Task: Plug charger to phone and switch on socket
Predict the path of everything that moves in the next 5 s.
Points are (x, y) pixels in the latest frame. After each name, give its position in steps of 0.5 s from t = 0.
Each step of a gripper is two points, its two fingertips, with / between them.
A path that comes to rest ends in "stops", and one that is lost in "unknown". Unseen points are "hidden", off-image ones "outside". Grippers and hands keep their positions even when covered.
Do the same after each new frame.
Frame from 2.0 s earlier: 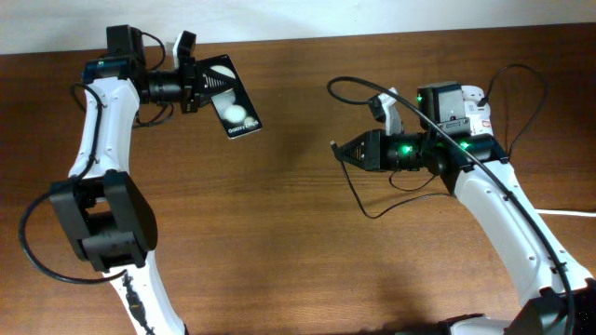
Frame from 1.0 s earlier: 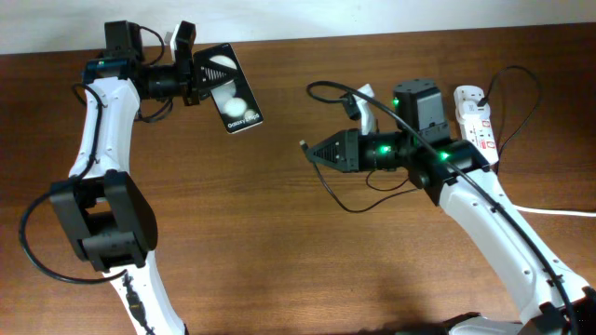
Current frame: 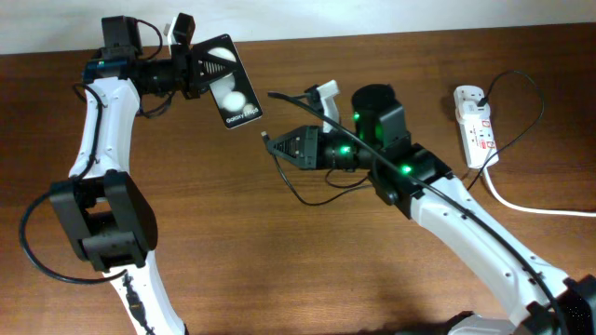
black smartphone: (227, 82) (226, 77) (225, 72) (225, 71) (225, 71) (225, 71) (229, 72) (229, 72) (232, 73) stops
black charger cable: (396, 183) (388, 179) (382, 175) stops
robot's left gripper: (235, 67)/(235, 66) (234, 57)/(233, 57) (234, 57)/(233, 57) (233, 56)/(233, 56) (233, 56)/(233, 55) (233, 56)/(233, 55) (238, 57)/(238, 56) (238, 57)/(238, 56) (241, 57)/(241, 57) (243, 57)/(243, 57) (247, 58)/(247, 57)
robot's right gripper: (269, 146)/(269, 146) (252, 136)/(252, 136) (249, 131)/(249, 131) (251, 130)/(251, 130) (253, 129)/(253, 129) (251, 132)/(251, 132) (254, 127)/(254, 127) stops

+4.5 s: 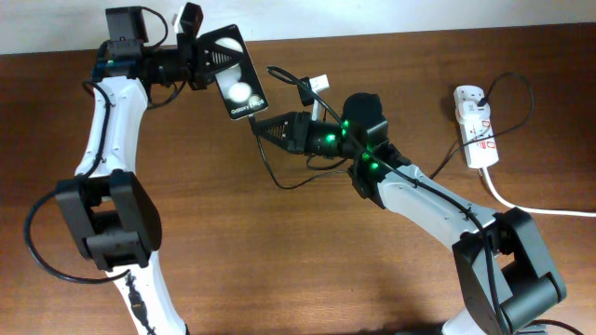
black smartphone: (234, 73) (236, 73) (237, 73) (239, 73) (241, 95) (243, 118) (248, 144) (252, 158) stops
black charger cable: (384, 173) (384, 173) (385, 173) (386, 173) (388, 179) (389, 184) stops
robot's left gripper: (243, 57)/(243, 57) (247, 58)/(247, 57) (248, 58)/(248, 58) (250, 59)/(250, 58) (250, 59)/(250, 58) (249, 110)/(249, 109) (254, 138)/(254, 138) (257, 149)/(258, 149) (251, 155)/(260, 148) (229, 158)/(242, 152) (215, 145)/(231, 140)
robot's right gripper: (255, 127)/(255, 127) (259, 126)/(259, 126) (259, 126)/(259, 126) (259, 127)/(260, 128) (268, 123)/(274, 126) (289, 136)/(300, 144) (305, 149)/(324, 156) (319, 153)/(342, 156) (320, 153)/(343, 156) stops

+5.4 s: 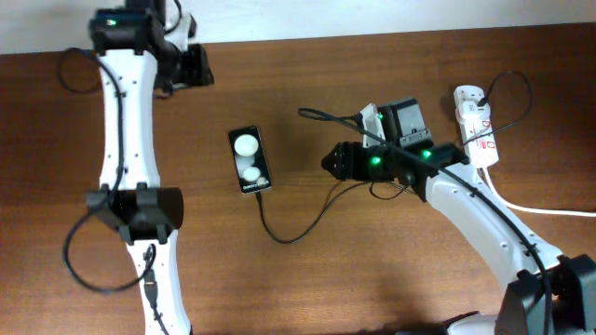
robot's left gripper: (192, 81)/(212, 77) (172, 58)/(210, 52) stops
robot's right gripper: (325, 163)/(347, 165) (386, 142)/(386, 142) (478, 132)/(478, 132) (515, 105)/(515, 105) (510, 121)/(510, 121) (505, 123)/(505, 123) (504, 121)/(504, 121) (500, 122)/(500, 122) (498, 121)/(498, 121) (492, 120)/(492, 120) (489, 121)/(489, 121)

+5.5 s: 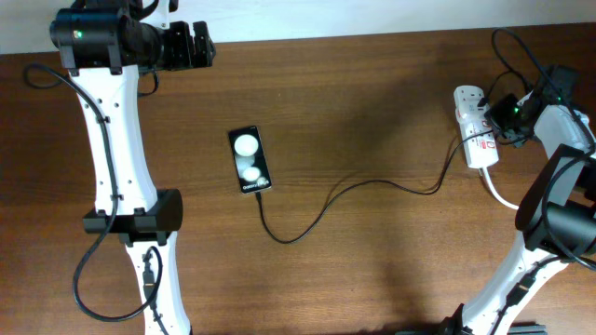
robot's right gripper: (489, 122)/(489, 122) (489, 121)/(489, 121) (486, 121)/(487, 121) (487, 123)/(487, 123) (485, 123)/(485, 123) (483, 124)/(483, 124) (514, 104)/(514, 104) (499, 78)/(499, 78) (451, 109)/(457, 109) (430, 153)/(483, 154) (432, 165)/(486, 163)

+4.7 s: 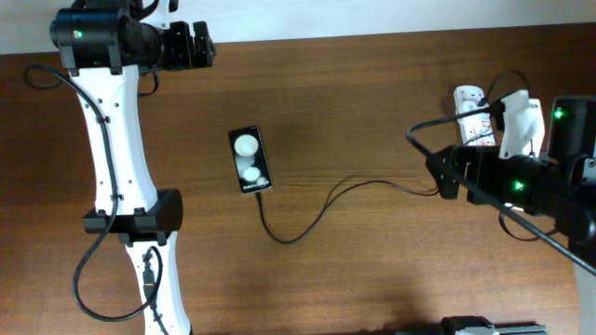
robot's left gripper: (167, 58)/(214, 51) (167, 59)/(214, 51) (167, 59)/(214, 51) (167, 59)/(214, 51) (167, 59)/(214, 51) (167, 59)/(214, 51) (167, 59)/(214, 51) (167, 59)/(214, 51) (154, 70)/(203, 63) (128, 70)/(184, 64) (126, 104)/(186, 110)
robot's right gripper: (429, 162)/(482, 161) (439, 149)/(496, 147) (442, 143)/(501, 136) (438, 158)/(496, 152) (434, 185)/(488, 181) (429, 192)/(481, 190) (425, 199)/(474, 197) stops

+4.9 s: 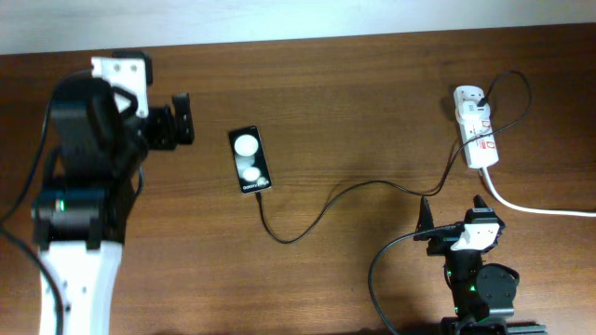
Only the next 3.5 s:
robot's left gripper: (126, 100)/(185, 101) (131, 147)/(191, 157) (141, 191)/(196, 197) (145, 206)/(198, 209) (151, 213)/(202, 217) stops

